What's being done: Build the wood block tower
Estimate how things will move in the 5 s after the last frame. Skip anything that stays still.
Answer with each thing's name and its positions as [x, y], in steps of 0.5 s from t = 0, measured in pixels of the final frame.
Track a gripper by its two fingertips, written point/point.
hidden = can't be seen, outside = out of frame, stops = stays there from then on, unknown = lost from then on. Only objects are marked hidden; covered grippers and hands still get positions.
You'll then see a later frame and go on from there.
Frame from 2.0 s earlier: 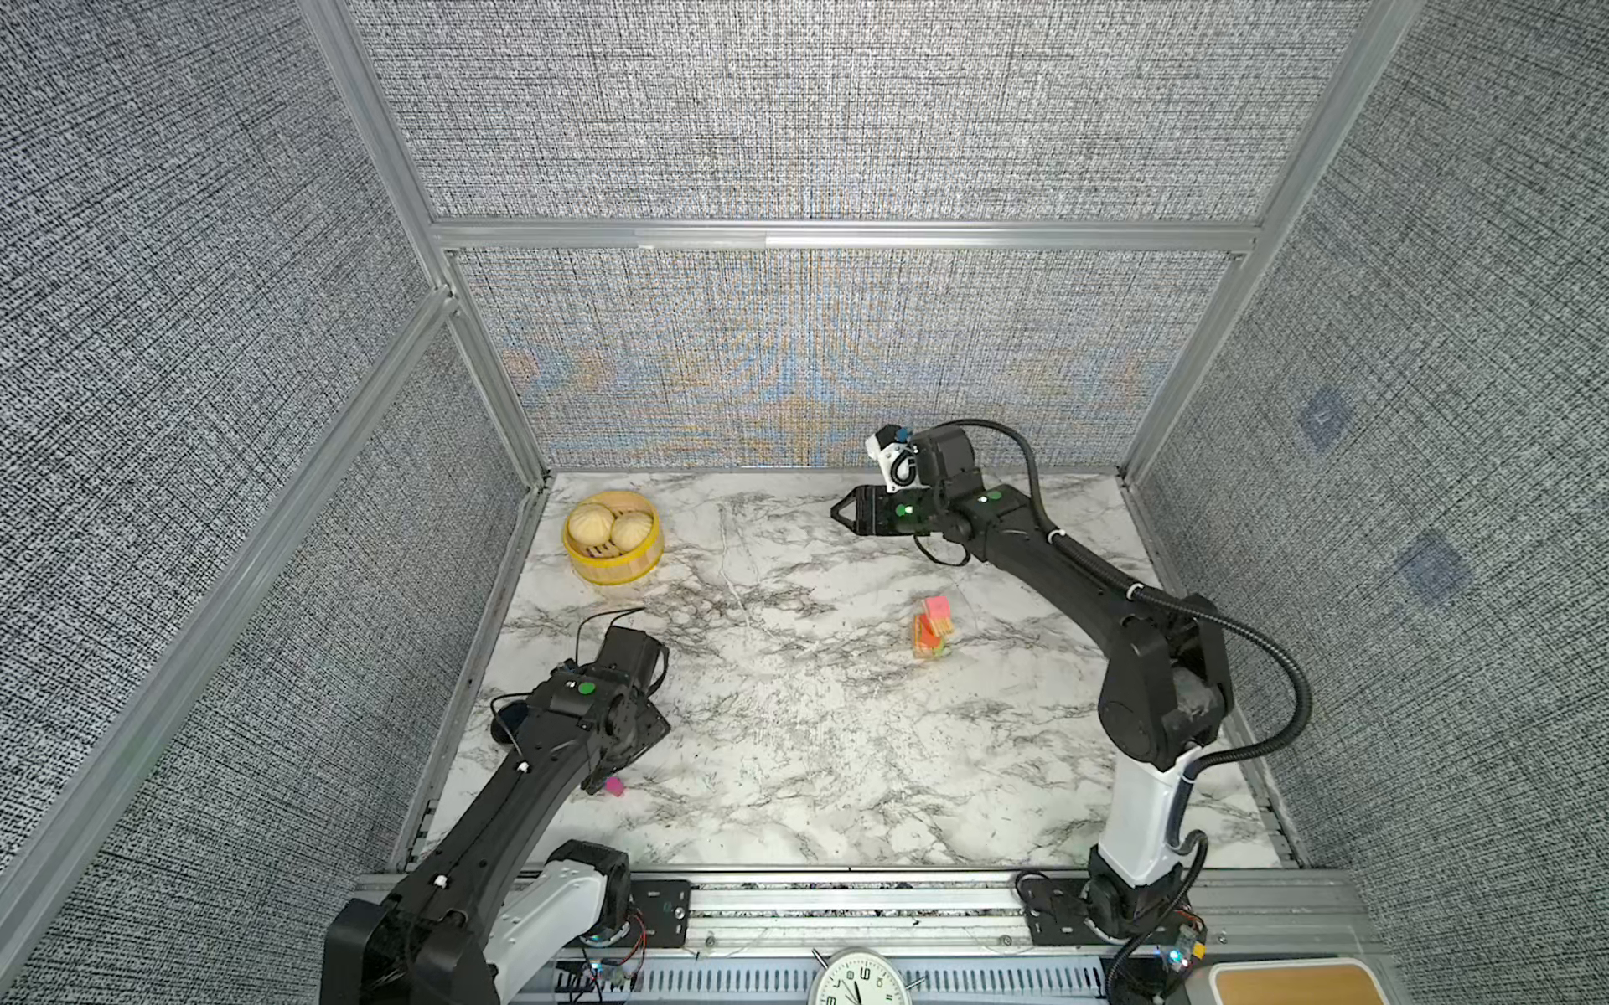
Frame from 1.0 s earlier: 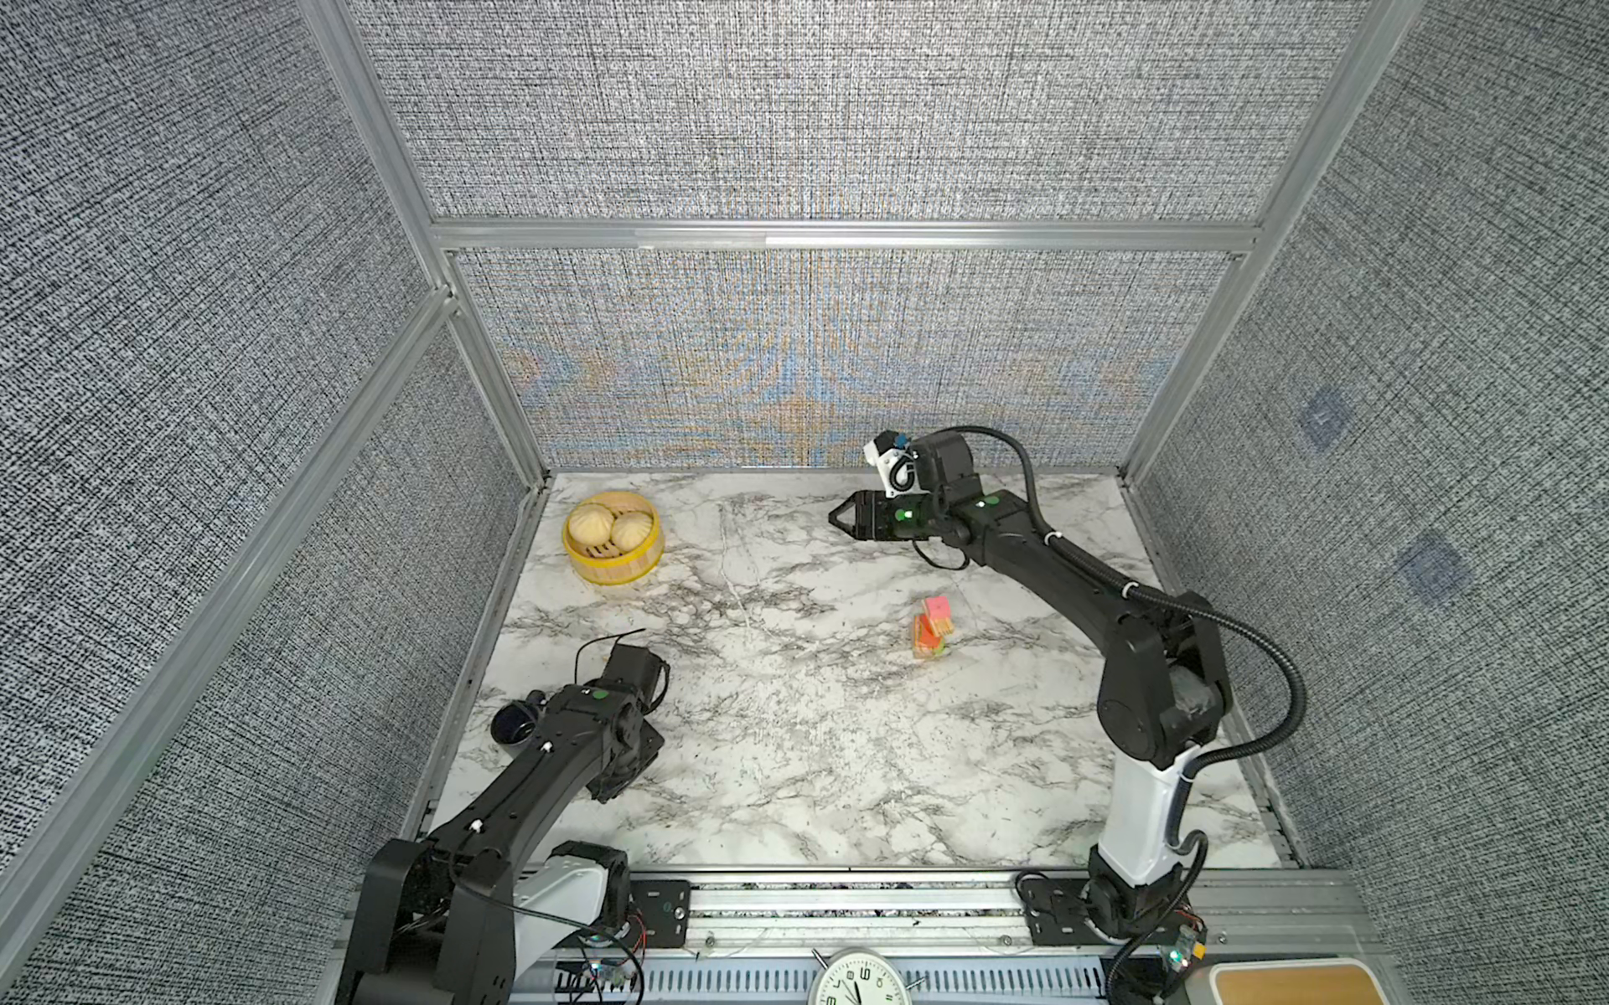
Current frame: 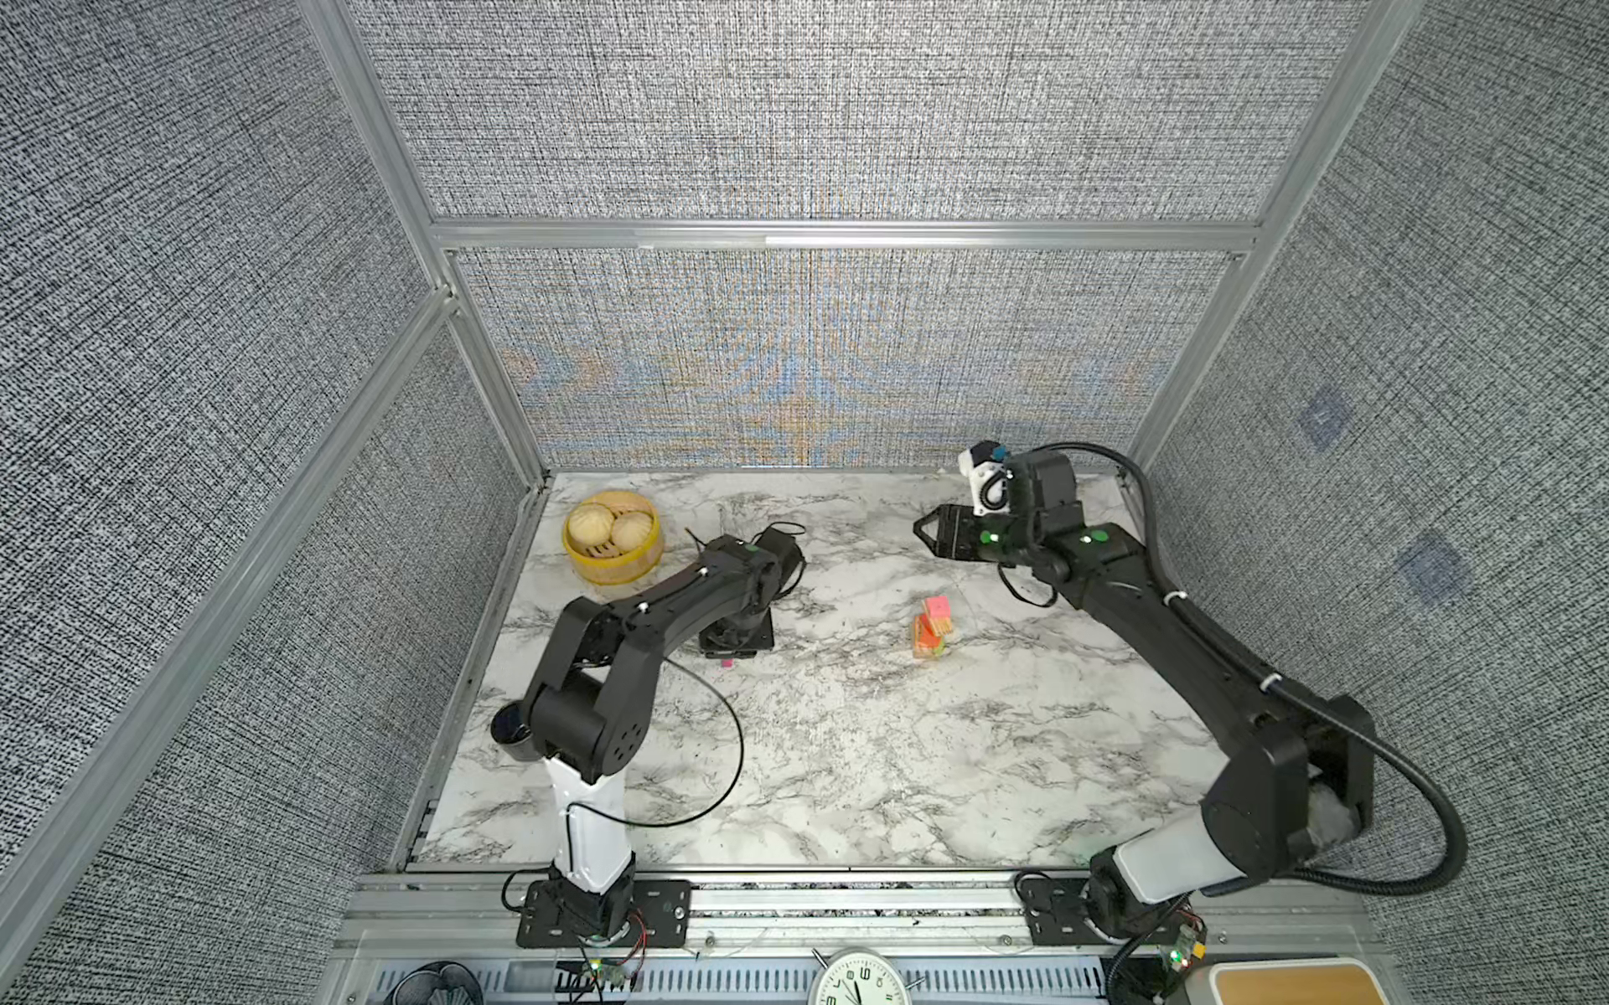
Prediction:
magenta wooden cube: [727, 656] [784, 643] [804, 641] [804, 641] [804, 641] [804, 641] [804, 641] hidden hidden hidden hidden
robot's left gripper: [722, 654]/[732, 654] [781, 636]/[795, 639] [790, 624]/[824, 632] [736, 635]/[794, 637] [686, 684]/[751, 674] [665, 709]/[728, 691] [671, 706]/[733, 688] [671, 706]/[734, 688] [671, 705]/[734, 687] [685, 680]/[748, 665] [727, 636]/[790, 627]
robot's right gripper: [915, 527]/[945, 530] [997, 564]/[1033, 570] [1005, 567]/[1042, 572] [940, 564]/[980, 563] [839, 581]/[877, 575] [796, 619]/[828, 612] [797, 641]/[829, 634] [797, 641]/[826, 635] [803, 638]/[819, 634] [813, 615]/[828, 611] [866, 588]/[882, 585]

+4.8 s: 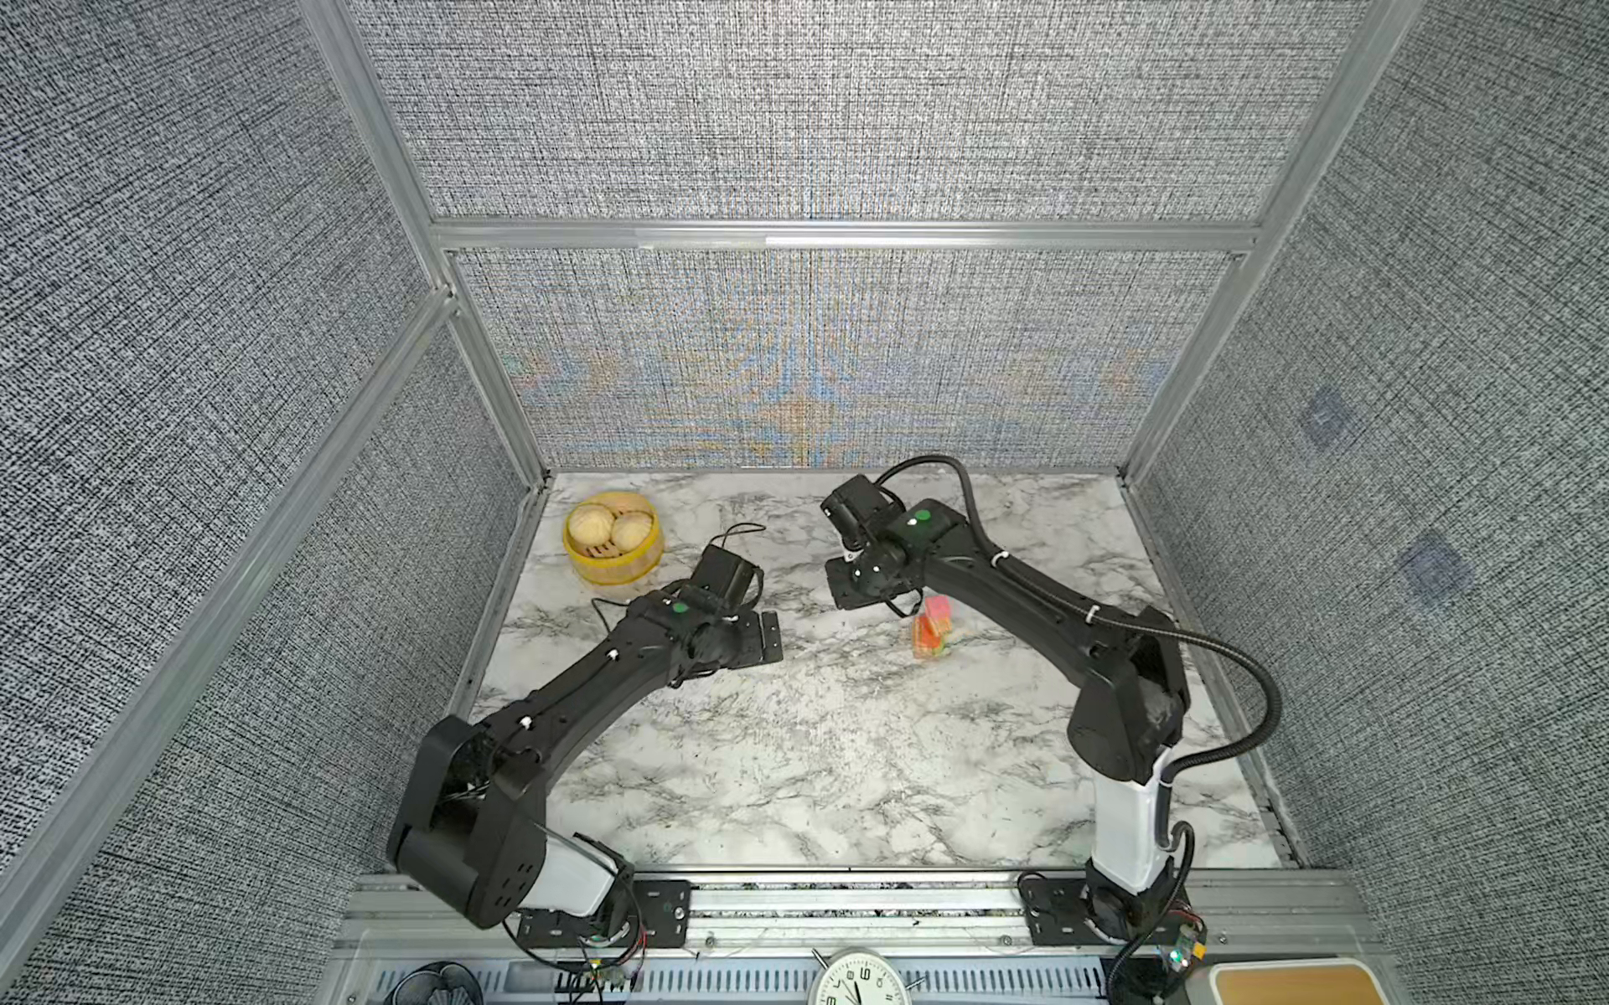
robot's left gripper: [711, 655]/[774, 644] [749, 616]/[811, 610] [772, 614]/[834, 611] [775, 619]/[836, 616] [779, 614]/[840, 612] [778, 611]/[839, 610] [778, 612]/[839, 612] [778, 612]/[839, 612] [777, 612]/[837, 613] [718, 609]/[778, 599] [635, 643]/[690, 625]
robot's right gripper: [842, 594]/[858, 590] [901, 590]/[918, 586] [933, 602]/[950, 600] [936, 606]/[953, 604] [934, 600]/[951, 598] [933, 599]/[949, 596] [932, 601]/[949, 599] [930, 604]/[952, 600] [925, 602]/[956, 597] [920, 568]/[956, 564] [861, 526]/[893, 522]

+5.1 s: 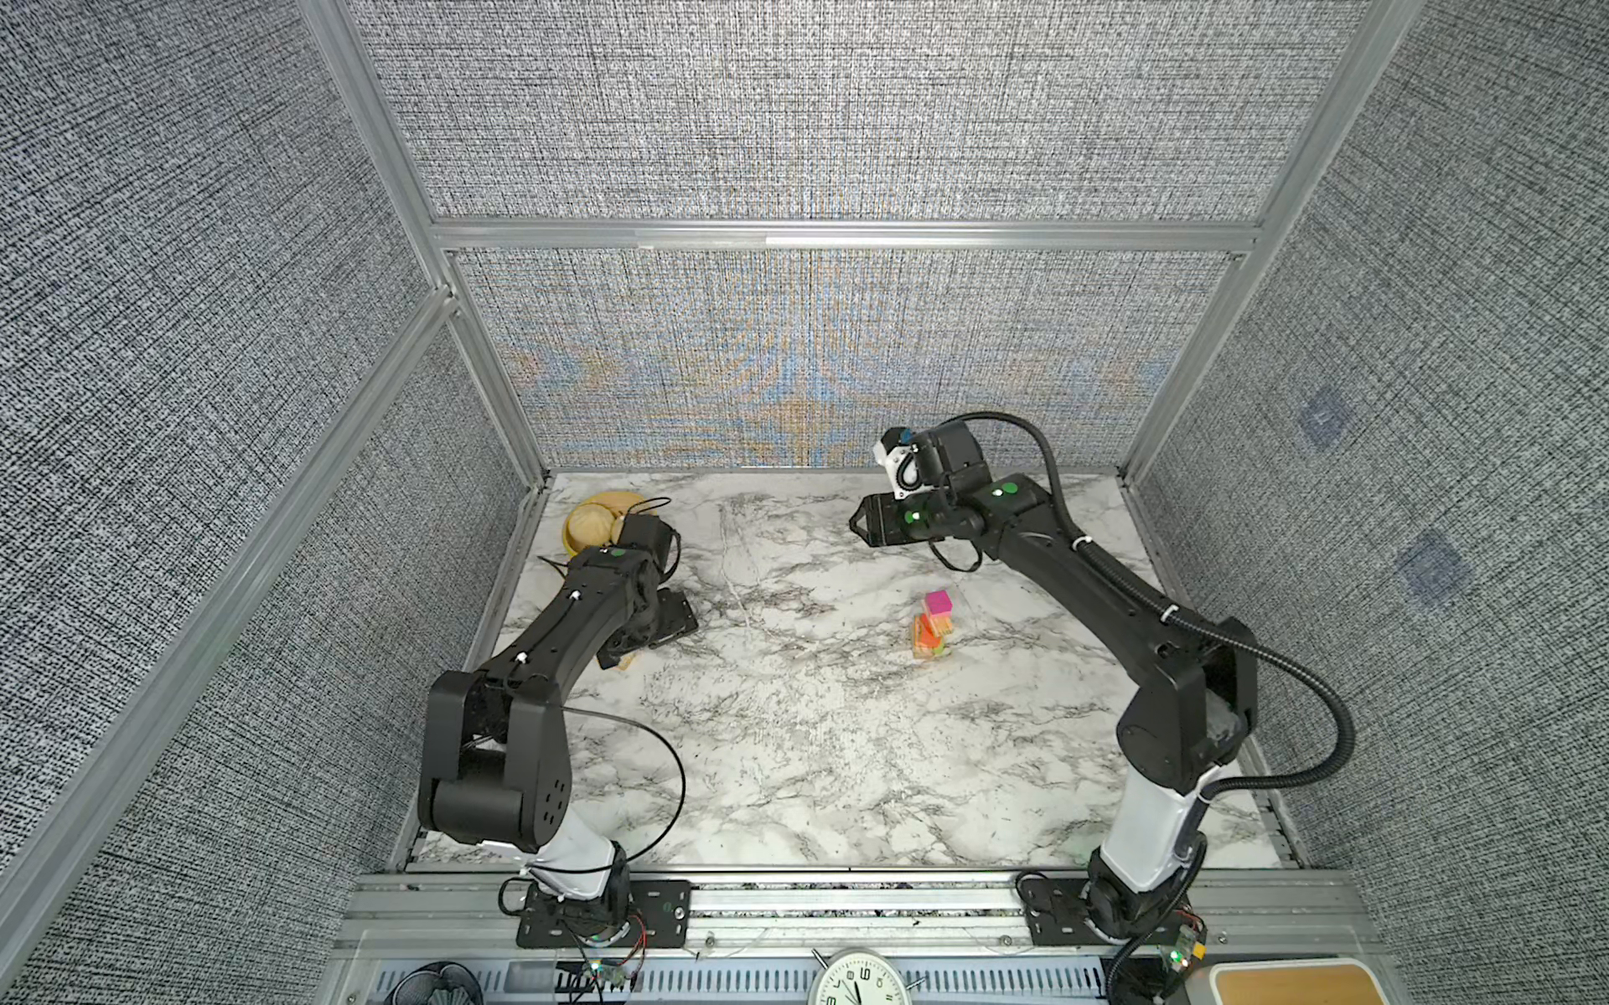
tan wooden triangle block: [621, 658] [621, 658] [621, 658] [621, 658] hidden hidden hidden [777, 578] [830, 579] [863, 566] [867, 567]
robot's left gripper: [619, 656]/[678, 632] [593, 673]/[644, 633] [592, 669]/[636, 632] [607, 672]/[643, 646] [631, 660]/[652, 648] [658, 651]/[680, 641] [706, 630]/[726, 620] [775, 580]/[793, 576] [834, 580]/[851, 583] [862, 572]/[879, 581] [863, 565]/[880, 574]
robot's right gripper: [853, 524]/[885, 520] [842, 528]/[872, 524] [844, 531]/[875, 527] [845, 532]/[875, 528] [845, 532]/[876, 528] [844, 533]/[875, 529] [860, 527]/[885, 529] [864, 514]/[888, 518] [864, 533]/[888, 536] [864, 545]/[883, 548] [859, 554]/[874, 556]

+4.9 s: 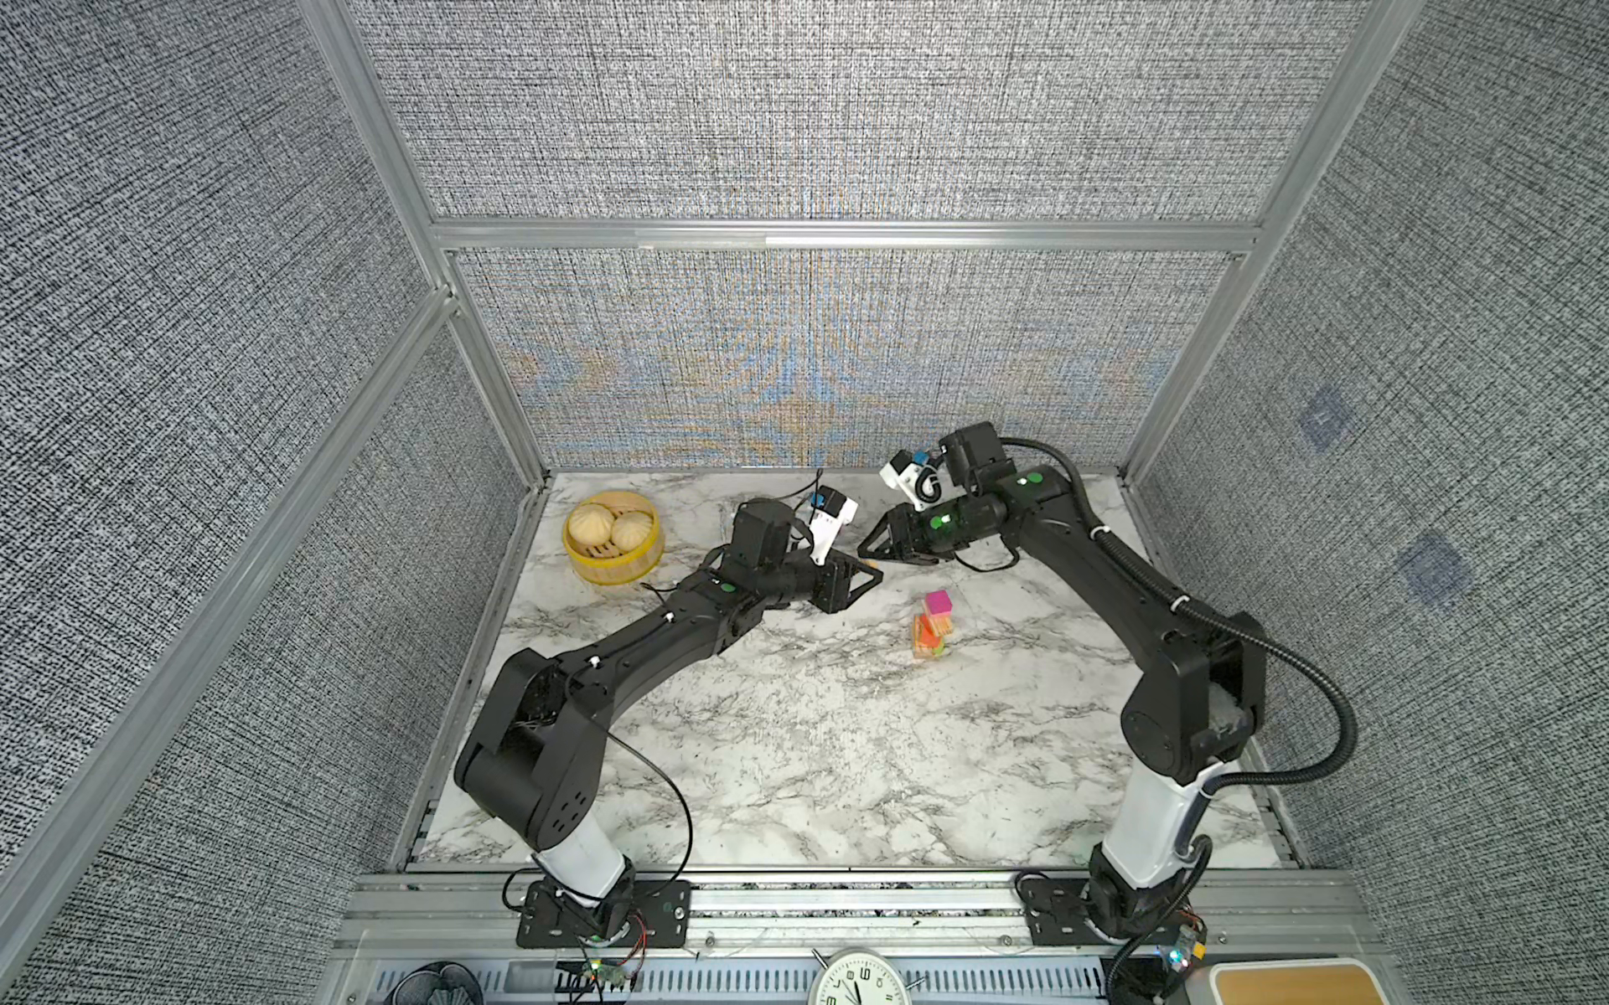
tan wooden triangle block: [867, 568] [867, 566] [867, 565] [878, 561] [880, 550] [874, 530] stops
robot's left gripper: [863, 566]/[880, 575] [863, 567]/[880, 576] [861, 567]/[879, 576] [841, 559]/[876, 578] [842, 545]/[848, 546] [854, 524]/[857, 525] stops
robot's right gripper: [860, 552]/[875, 555] [859, 556]/[868, 558] [863, 557]/[865, 557] [874, 549]/[877, 550] [878, 536]/[880, 537] [875, 511]/[877, 512] stops

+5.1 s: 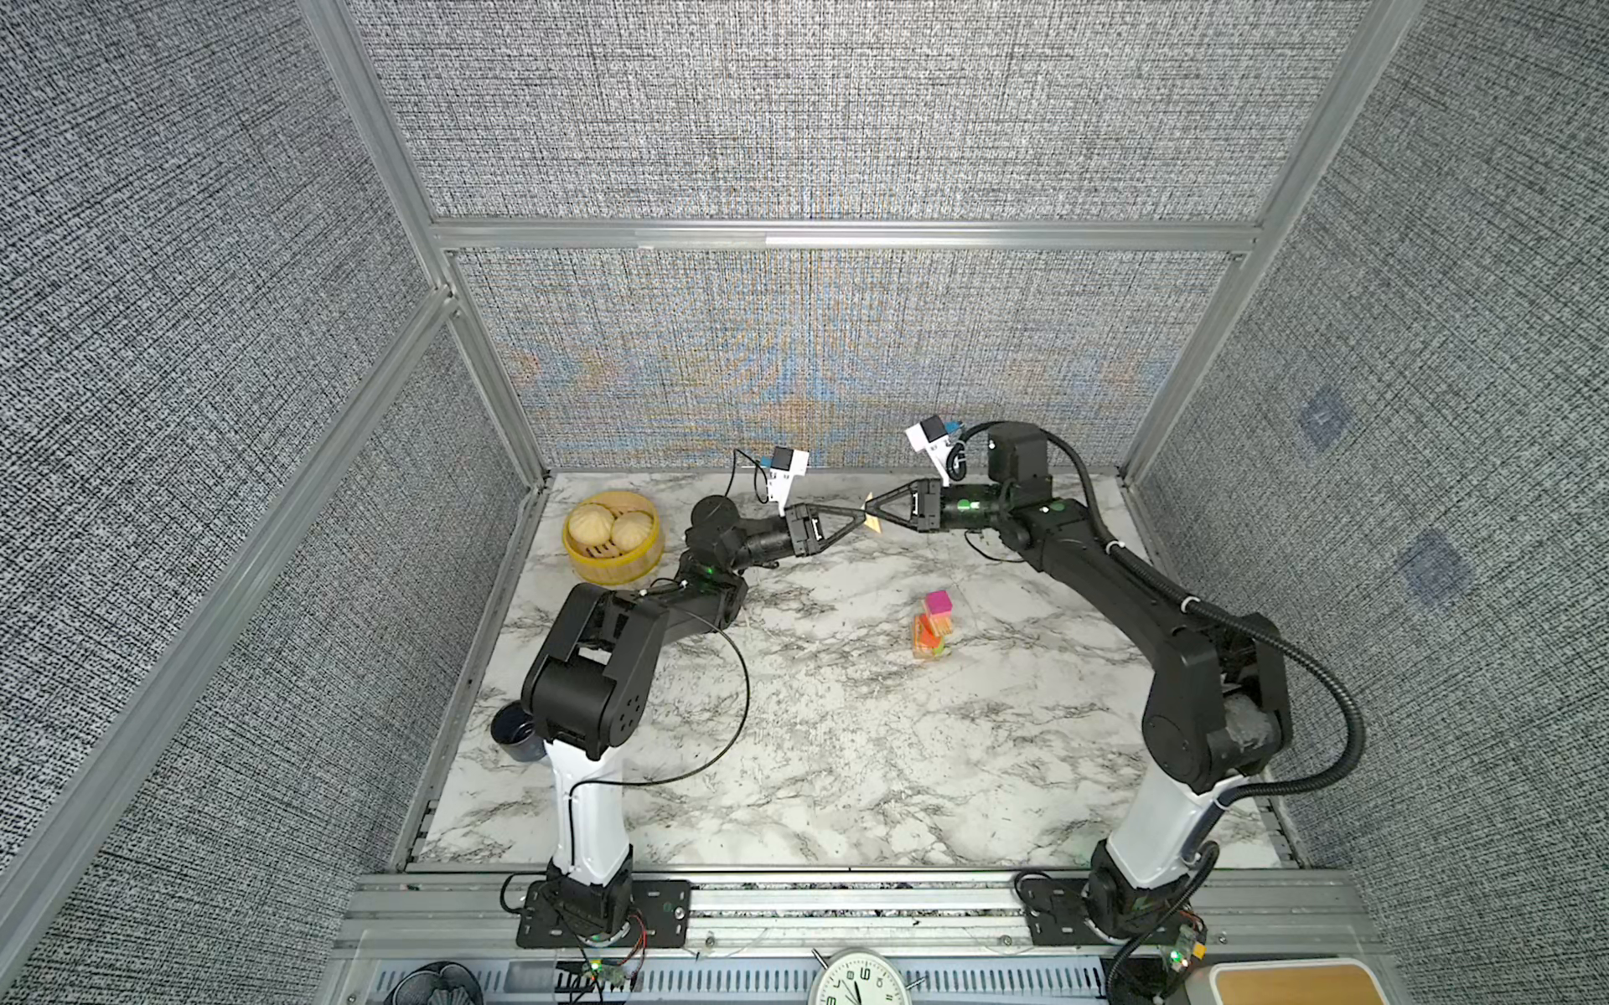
tan wooden triangle block: [872, 523] [880, 528] [896, 534] [915, 545] [930, 575] hidden [837, 631] [833, 651] stops
robot's left gripper: [864, 517]/[866, 516] [869, 523]/[870, 523] [875, 519]/[879, 519] [906, 539]/[912, 541] [924, 566]/[930, 570] [930, 579]/[937, 584] [846, 607]/[854, 612] [831, 649]/[838, 651] [811, 631]/[850, 639] [723, 628]/[788, 625] [672, 679]/[736, 664]
robot's right gripper: [865, 508]/[867, 508] [863, 509]/[869, 510] [913, 501]/[923, 506] [979, 520]/[997, 531] [1007, 560]/[1027, 574] [1014, 582]/[1036, 595] [1015, 581]/[1037, 594] [992, 584]/[1016, 594] [973, 574]/[1002, 581] [897, 593]/[929, 592] [855, 630]/[876, 629]

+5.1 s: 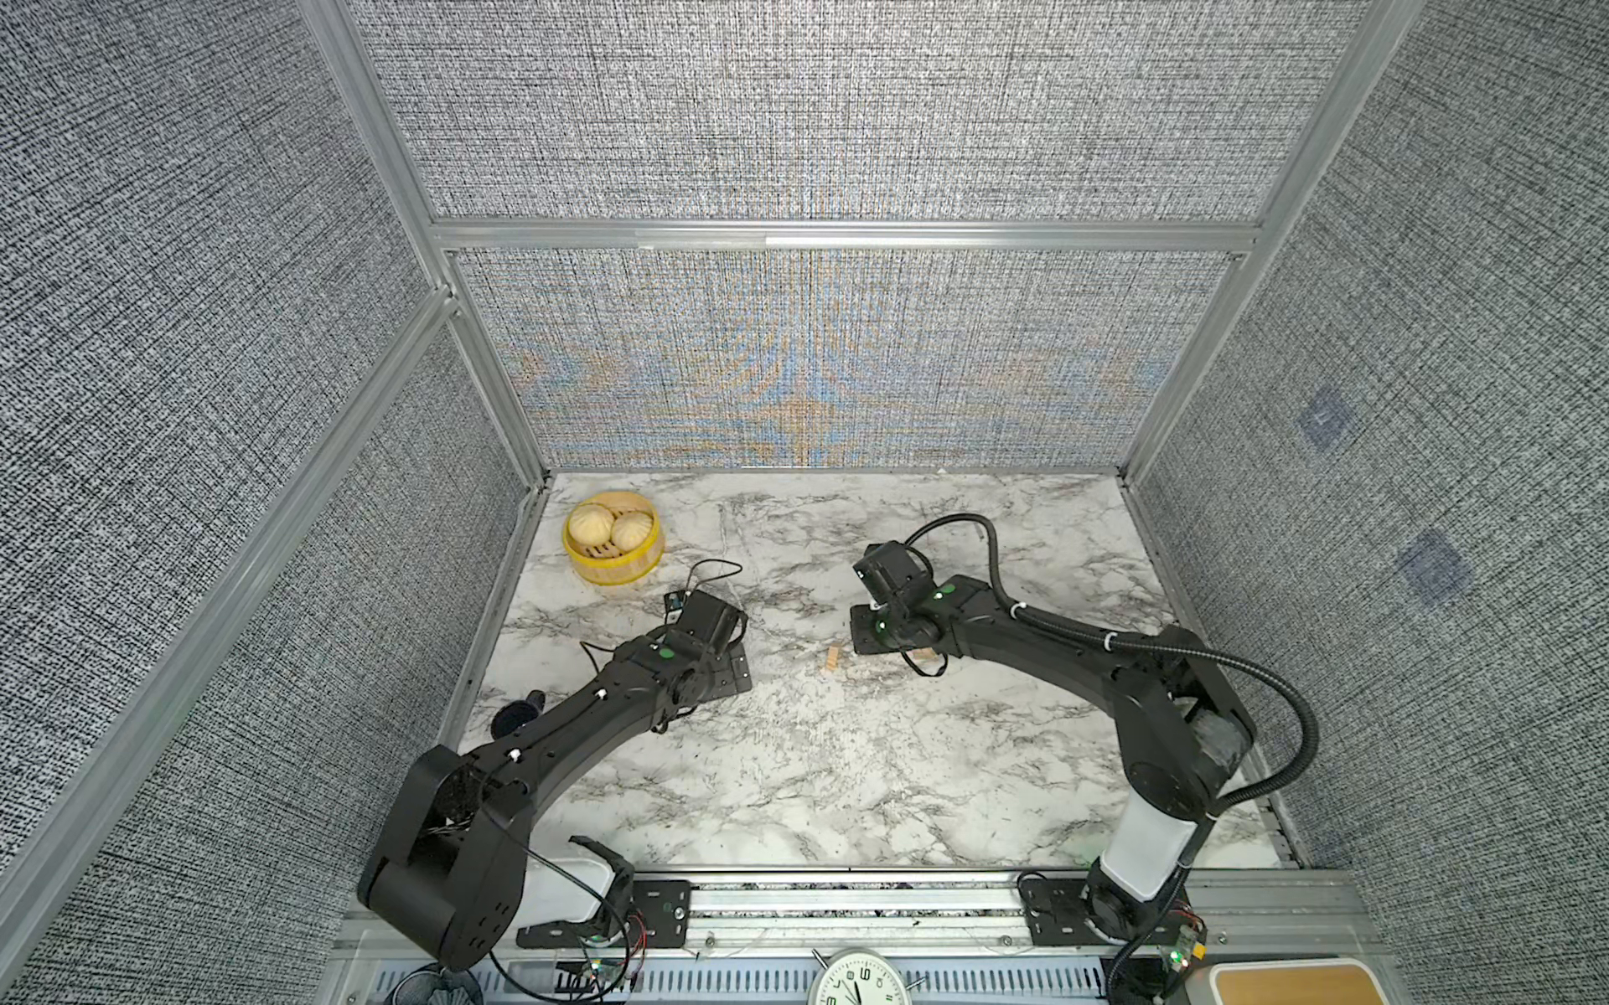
robot's left gripper: [670, 686]/[734, 669] [667, 680]/[730, 661] [665, 678]/[728, 660] [665, 678]/[728, 659] [666, 675]/[728, 656] [666, 673]/[729, 654] [690, 649]/[753, 636] [733, 617]/[795, 608] [752, 608]/[813, 601] stops
robot's right gripper: [855, 633]/[874, 632] [821, 645]/[849, 643] [820, 659]/[846, 655] [833, 661]/[852, 657] [833, 658]/[847, 655] [838, 655]/[845, 653] [848, 623]/[856, 620] [907, 601]/[916, 599] [936, 599]/[944, 597] stops

